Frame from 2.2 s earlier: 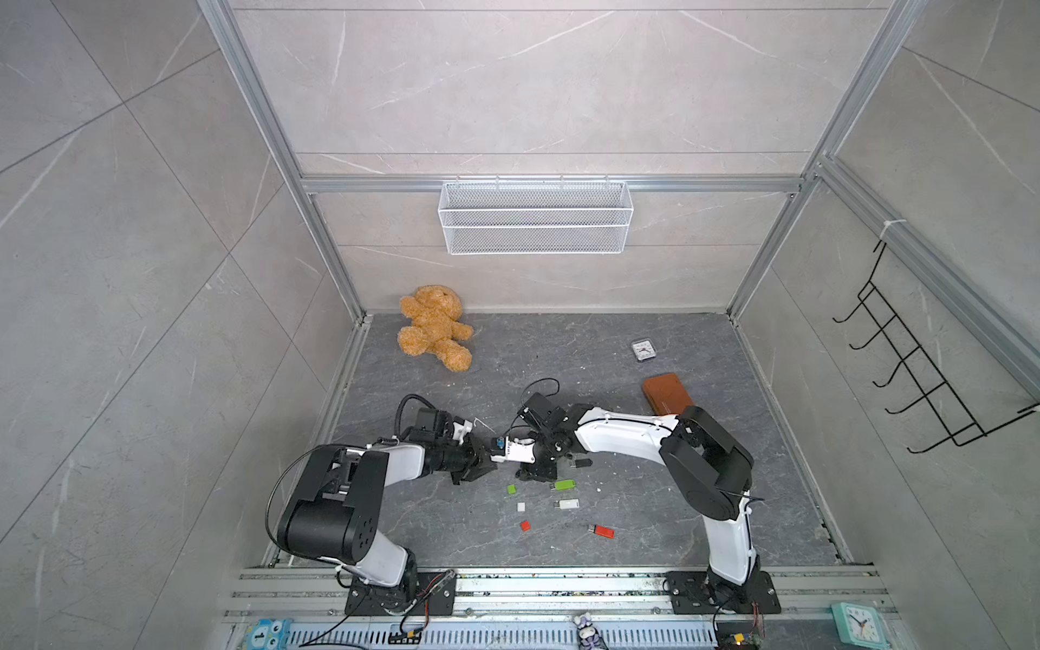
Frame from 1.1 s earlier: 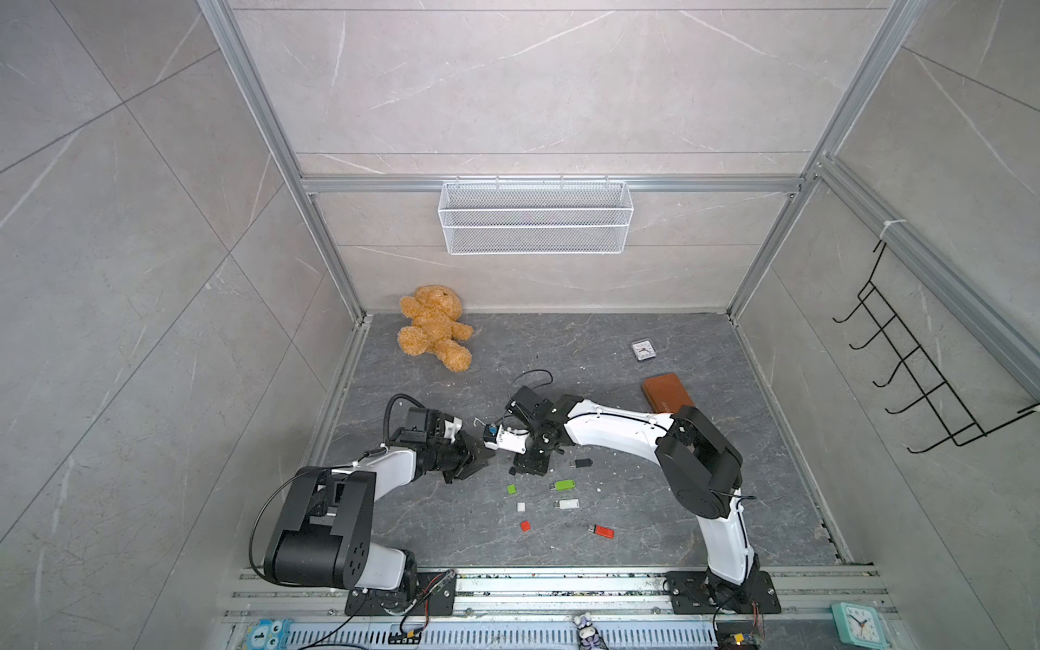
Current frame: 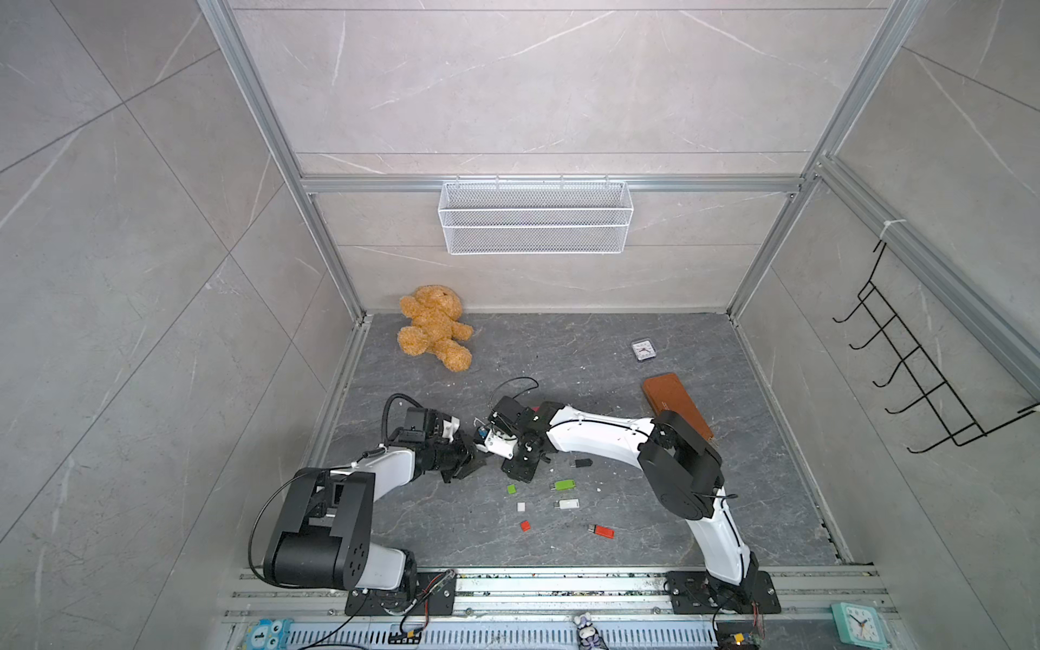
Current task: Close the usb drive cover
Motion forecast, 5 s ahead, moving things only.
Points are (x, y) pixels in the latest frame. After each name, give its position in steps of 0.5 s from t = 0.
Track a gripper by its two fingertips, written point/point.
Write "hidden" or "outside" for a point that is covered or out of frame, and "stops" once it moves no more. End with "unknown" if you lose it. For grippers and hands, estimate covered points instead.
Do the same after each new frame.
robot's left gripper: (485, 461)/(492, 452) (485, 461)/(492, 452) (485, 461)/(492, 452) (485, 461)/(492, 453) (487, 461)/(493, 453) (496, 467)/(501, 457) (502, 470)/(508, 460) (504, 468)/(510, 458) (507, 467)/(511, 458) stops

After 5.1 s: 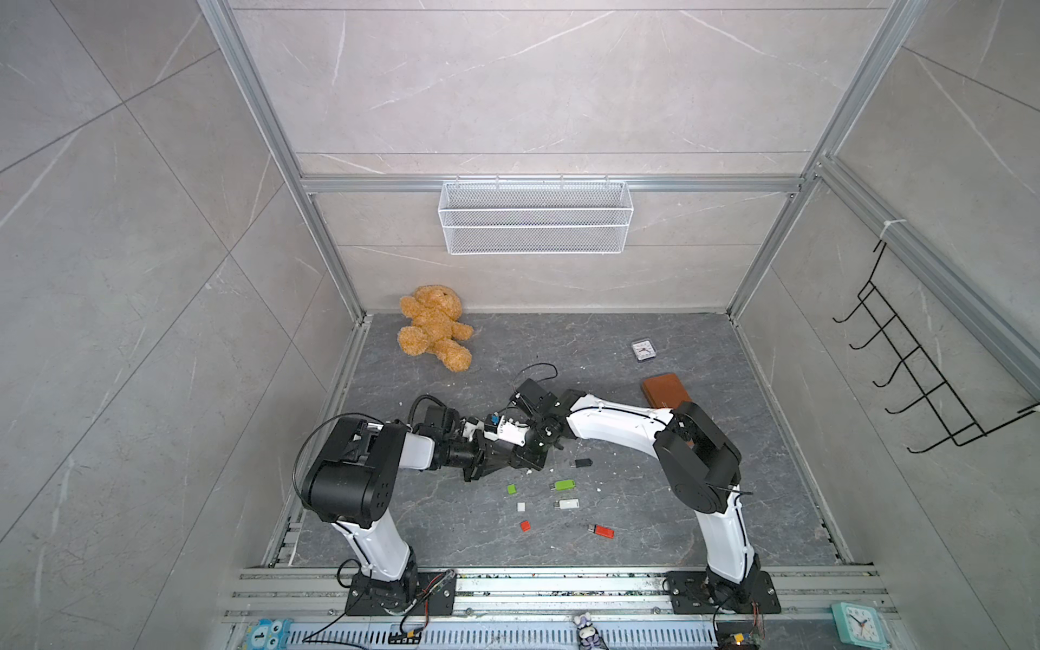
black USB drive: (583, 463) (583, 463) (583, 463) (583, 463) (583, 463) (583, 463) (577, 458) (565, 448) (541, 446) (530, 452) (530, 452)
robot's left gripper: (511, 463)/(514, 458) (512, 460)/(513, 458) (512, 459)/(513, 457) (511, 455)/(512, 453) (509, 457)/(511, 456) (509, 458)/(510, 456) (509, 456)/(510, 454) (509, 450)/(510, 448) (511, 442)/(512, 440) stops
robot's right gripper: (514, 466)/(516, 460) (514, 466)/(517, 458) (525, 467)/(529, 454) (568, 461)/(568, 447) (580, 461)/(579, 447) (586, 468)/(585, 455) (584, 464)/(584, 458) (574, 459)/(575, 454) (541, 450)/(543, 445) (531, 457)/(533, 451) (532, 456)/(533, 451)

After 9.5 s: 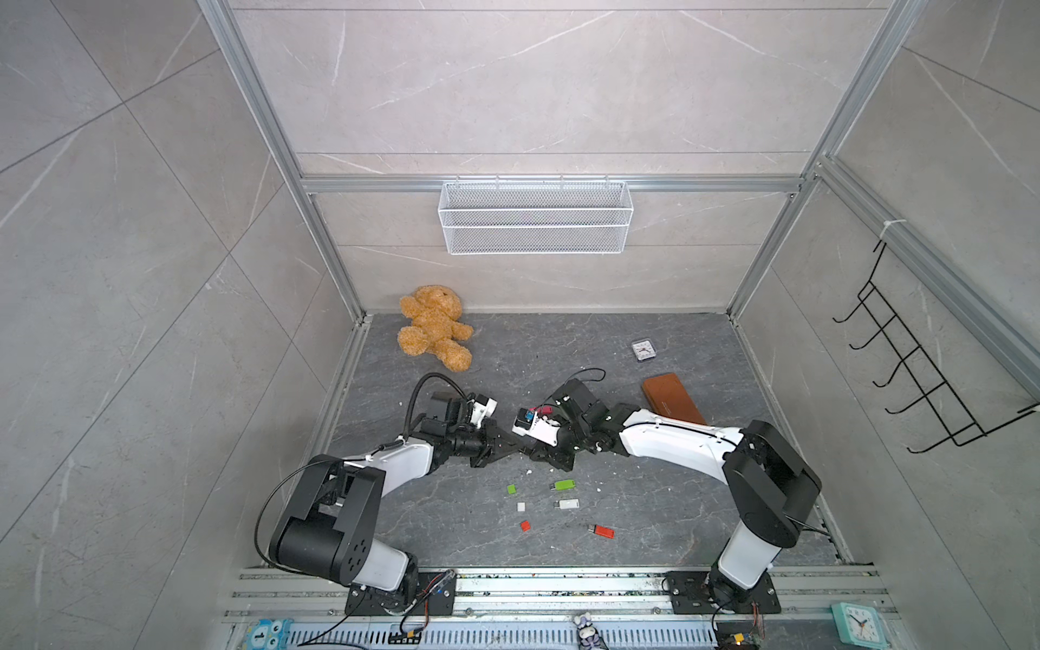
robot's left gripper: (522, 447)/(523, 446) (520, 443)/(521, 442) (520, 439)/(522, 438) (525, 439)/(526, 438) (513, 439)/(521, 432) (491, 437)/(501, 430) (480, 448)/(492, 440) (465, 456)/(474, 444) stops
robot's right gripper: (531, 457)/(532, 452) (527, 452)/(529, 447) (528, 448)/(529, 443) (533, 449)/(534, 444) (540, 453)/(541, 447) (550, 450)/(551, 445) (552, 451)/(553, 440) (522, 479)/(520, 466) (518, 498)/(516, 484) (517, 496)/(514, 482) (512, 492)/(509, 477)

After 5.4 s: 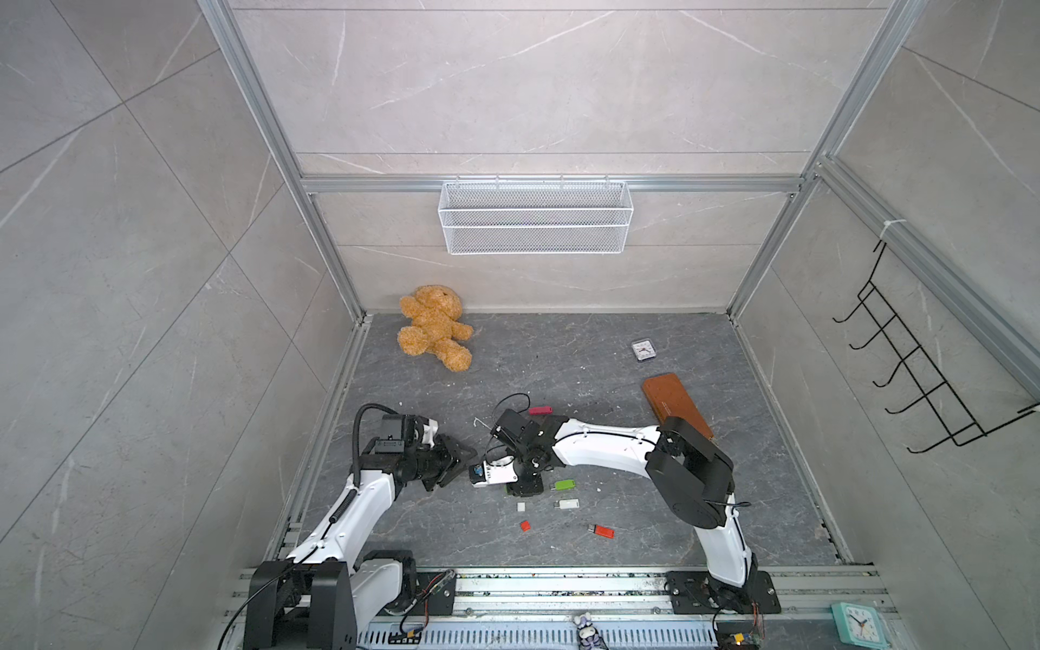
green USB cap: (510, 489) (510, 489) (505, 476) stops
robot's left gripper: (466, 465)/(476, 453) (467, 467)/(476, 455) (481, 469)/(487, 458) (493, 468)/(497, 461) stops
robot's right gripper: (511, 492)/(509, 481) (511, 492)/(510, 485) (505, 479)/(505, 472) (498, 470)/(499, 463) (499, 469)/(500, 463) (500, 470)/(501, 458) (542, 477)/(542, 463) (562, 480)/(562, 466) (562, 485)/(562, 470) (566, 492)/(565, 476) (564, 484)/(564, 478)

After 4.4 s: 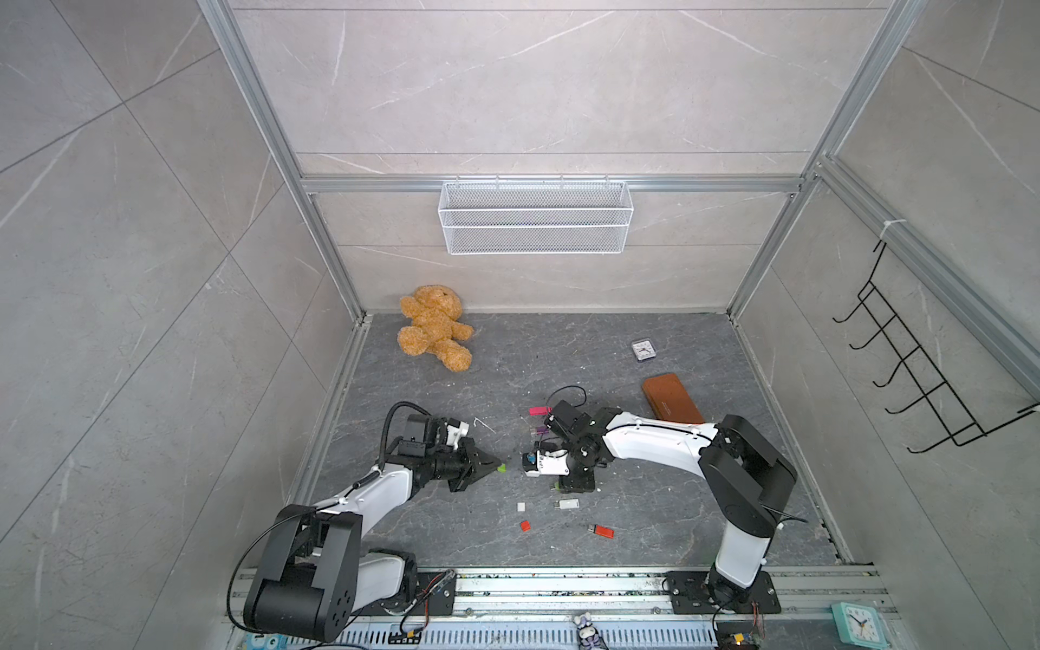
green USB cap: (501, 468) (504, 468) (508, 466) (516, 463) (518, 463) (518, 463) (518, 461) (517, 460) (515, 457) (516, 455) (527, 456)
green USB drive: (564, 484) (561, 481) (549, 475) (530, 466) (528, 466) (528, 466) (526, 465) (525, 463) (523, 459) (524, 457) (534, 458)
robot's right gripper: (565, 492)/(564, 476) (565, 486)/(564, 477) (548, 476)/(548, 469) (534, 471)/(535, 464) (533, 470)/(534, 464) (532, 471)/(534, 464) (531, 469)/(532, 462) (526, 467)/(527, 460) (523, 462)/(524, 456) (524, 462)/(524, 456) (541, 463)/(541, 456)

